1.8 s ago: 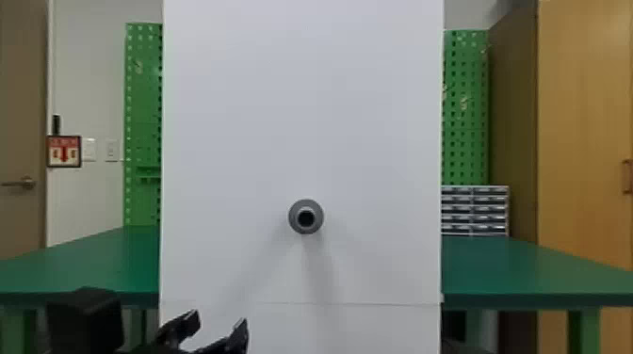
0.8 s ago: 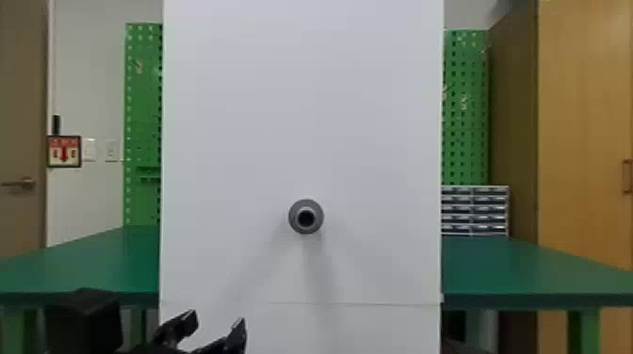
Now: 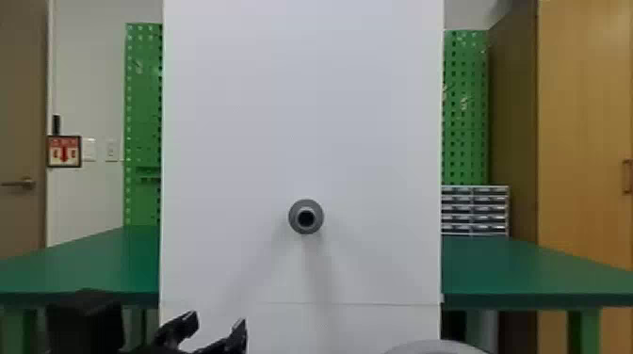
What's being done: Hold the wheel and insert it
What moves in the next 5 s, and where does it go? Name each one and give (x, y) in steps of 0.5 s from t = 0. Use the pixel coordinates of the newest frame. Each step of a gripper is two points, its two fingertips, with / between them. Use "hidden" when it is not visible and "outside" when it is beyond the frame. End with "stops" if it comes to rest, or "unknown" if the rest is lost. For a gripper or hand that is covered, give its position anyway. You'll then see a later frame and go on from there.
gray five-spoke wheel: (441, 352) (449, 352) (458, 350) (460, 320) (458, 282) (451, 247) (446, 227) (443, 220) (440, 220) (430, 220) (410, 219)
robot's left gripper: (213, 317)/(255, 324) (213, 318)/(256, 324) (216, 320)/(258, 327) (218, 320)/(260, 328) (222, 320)/(264, 327) stops
robot's right gripper: outside outside outside (543, 330)/(551, 330) (544, 289)/(553, 289) (534, 247)/(542, 247) (526, 225)/(534, 225) (526, 222)/(534, 223) (525, 223)/(533, 224) (512, 225)/(519, 226) (491, 220)/(498, 221)

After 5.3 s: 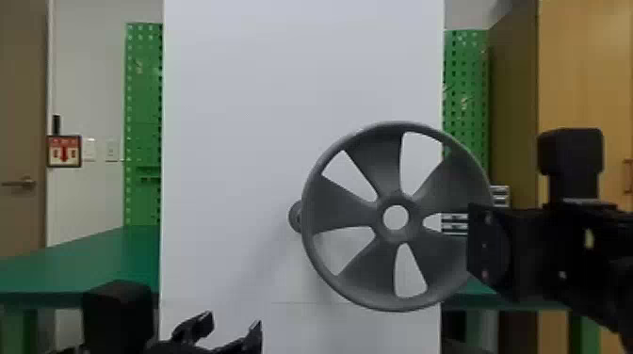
gray five-spoke wheel: (397, 217) (381, 217) (362, 220) (332, 222) (315, 223) (301, 223) (300, 221) (300, 221) (300, 221) (301, 221) (305, 218)
robot's right gripper: (477, 215)/(484, 215) (467, 213)/(474, 213) (444, 217)/(451, 217) (415, 218)/(422, 218) (400, 220)/(407, 220) (385, 218)/(391, 218) (385, 216)/(391, 216) (386, 215)/(392, 215) stops

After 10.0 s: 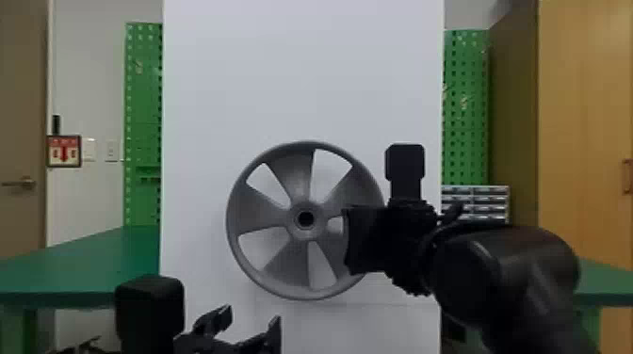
robot's left gripper: (245, 312)/(287, 322) (245, 312)/(287, 322) (245, 312)/(288, 322) (245, 312)/(287, 322) (245, 313)/(288, 323) (245, 313)/(287, 323) (242, 315)/(284, 324) (243, 313)/(285, 323) (243, 311)/(285, 320) (242, 309)/(284, 318) (233, 309)/(275, 317)
robot's right gripper: (377, 217)/(383, 217) (378, 217)/(384, 217) (380, 219)/(386, 219) (376, 218)/(391, 218) (359, 219)/(407, 220) (353, 219)/(409, 222) (338, 226)/(398, 228) (327, 254)/(393, 256) (329, 278)/(402, 280) (369, 323)/(443, 323) outside

